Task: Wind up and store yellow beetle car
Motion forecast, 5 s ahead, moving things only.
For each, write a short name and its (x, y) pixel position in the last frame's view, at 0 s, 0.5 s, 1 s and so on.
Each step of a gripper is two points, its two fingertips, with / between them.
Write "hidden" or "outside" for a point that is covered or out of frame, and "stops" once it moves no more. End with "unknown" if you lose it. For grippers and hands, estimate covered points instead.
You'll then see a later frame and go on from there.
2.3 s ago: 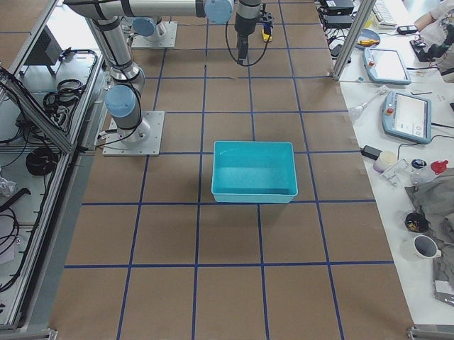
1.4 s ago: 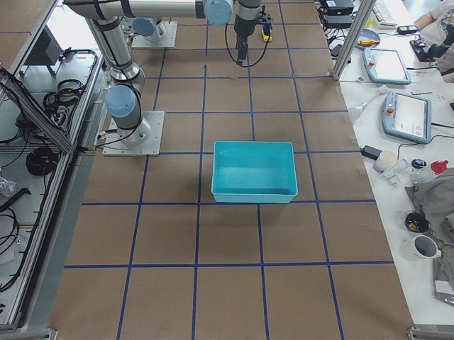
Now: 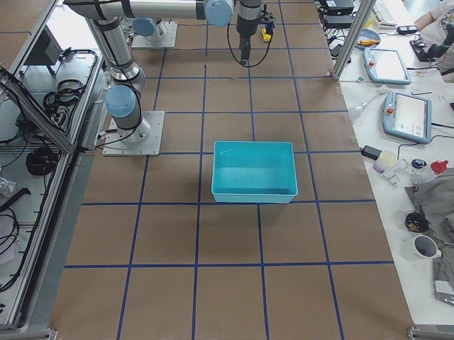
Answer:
robot's left gripper: outside outside outside outside outside outside outside outside/(248, 2) (257, 4)/(250, 10) (265, 7)/(253, 11) (269, 19)/(255, 21)

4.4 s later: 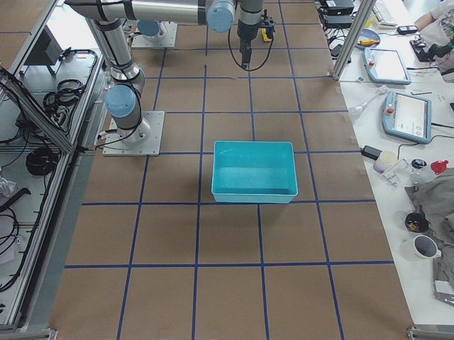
robot's left gripper: (263, 6)/(252, 11) (269, 15)/(255, 17) (271, 26)/(257, 27) (274, 30)/(260, 31) (275, 32)/(261, 33) (272, 35)/(264, 35) stops

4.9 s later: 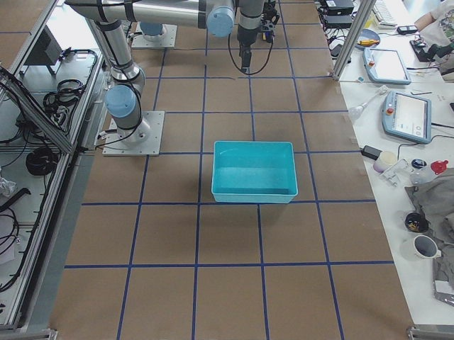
yellow beetle toy car: (266, 35) (266, 33) (265, 31) (265, 29) (265, 28) (265, 27) (265, 33) (265, 44) (266, 55) (267, 68) (267, 79)
robot's left gripper: (271, 35)/(264, 35) (271, 34)/(264, 34) (270, 32)/(264, 32) (270, 31)/(264, 31) (269, 30)/(263, 30) (269, 29)/(263, 29) (269, 29)/(262, 29) (273, 27)/(259, 27) stops

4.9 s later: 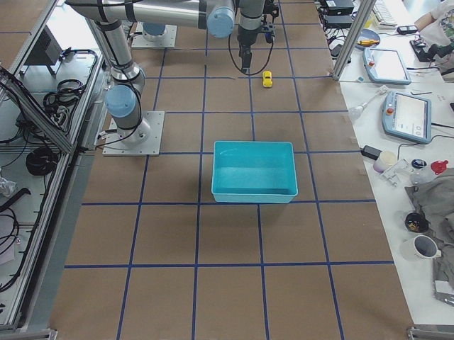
robot's left gripper: (273, 26)/(259, 26) (274, 23)/(260, 24) (273, 15)/(261, 20) outside/(252, 8) outside outside outside stops
robot's right gripper: (242, 57)/(244, 72) (243, 61)/(246, 75) (248, 62)/(256, 75) (249, 57)/(264, 65) (257, 63)/(274, 67) (260, 69)/(277, 71) (258, 74)/(274, 75) (257, 78)/(274, 78) (259, 80)/(272, 80) (263, 78)/(271, 78) (268, 77)/(277, 77)

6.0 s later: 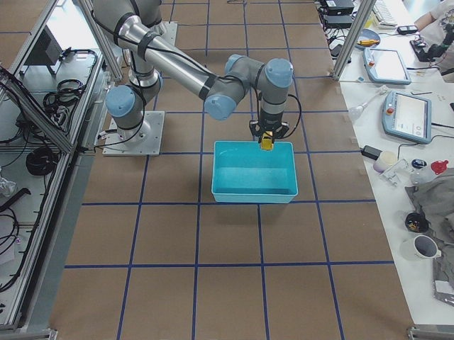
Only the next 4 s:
yellow beetle toy car: (267, 140) (254, 160) (246, 172) stops
robot's right gripper: (259, 143)/(271, 143) (245, 165)/(256, 165) (241, 174)/(252, 174) (242, 168)/(263, 168) (239, 139)/(259, 149) (236, 106)/(242, 124) (243, 77)/(244, 93) (244, 58)/(243, 72) (243, 49)/(242, 64)

